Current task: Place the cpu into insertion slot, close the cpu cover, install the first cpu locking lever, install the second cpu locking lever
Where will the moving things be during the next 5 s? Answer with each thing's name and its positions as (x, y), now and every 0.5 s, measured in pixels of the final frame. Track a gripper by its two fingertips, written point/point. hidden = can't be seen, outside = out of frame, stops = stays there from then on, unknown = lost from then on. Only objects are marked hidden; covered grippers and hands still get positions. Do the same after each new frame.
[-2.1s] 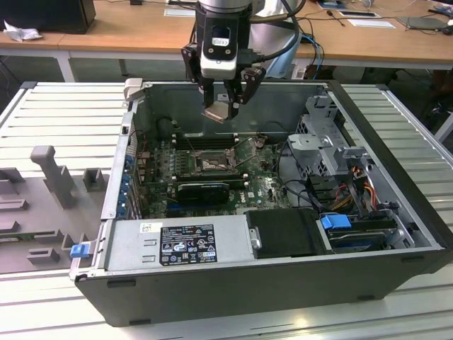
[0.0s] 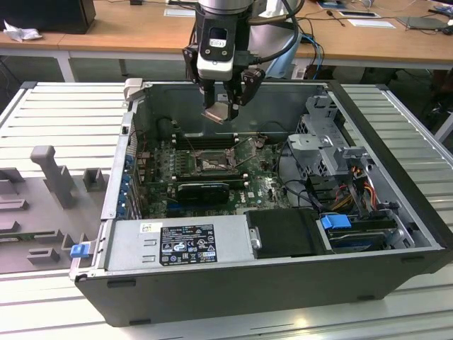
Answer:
silver CPU chip: (218, 112) (218, 113) (218, 114) (219, 115) (219, 118) (219, 121) (219, 124) (220, 127) (220, 130) (220, 133) (220, 136)
gripper: (231, 119)/(211, 109) (231, 119)/(212, 109) (231, 120)/(212, 110) (231, 123)/(214, 111) (230, 126)/(216, 114) (230, 129)/(218, 116) (229, 133)/(220, 118) (228, 137)/(221, 121) (226, 142)/(223, 126) (225, 144)/(223, 129) (225, 145)/(223, 130)

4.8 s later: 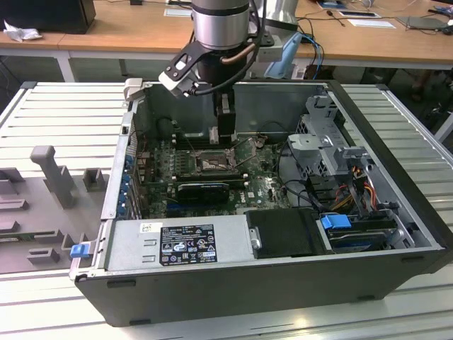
silver CPU chip: (220, 135) (220, 137) (220, 138) (220, 139) (219, 140) (219, 142) (219, 143) (219, 145) (219, 147) (218, 148) (218, 150)
gripper: (225, 145)/(223, 129) (224, 146)/(223, 131) (224, 147)/(223, 132) (224, 148)/(222, 133) (224, 149)/(222, 134) (224, 151)/(222, 136) (223, 152)/(222, 137) (223, 153)/(221, 138) (222, 155)/(220, 141) (221, 157)/(220, 142) (220, 160)/(219, 146)

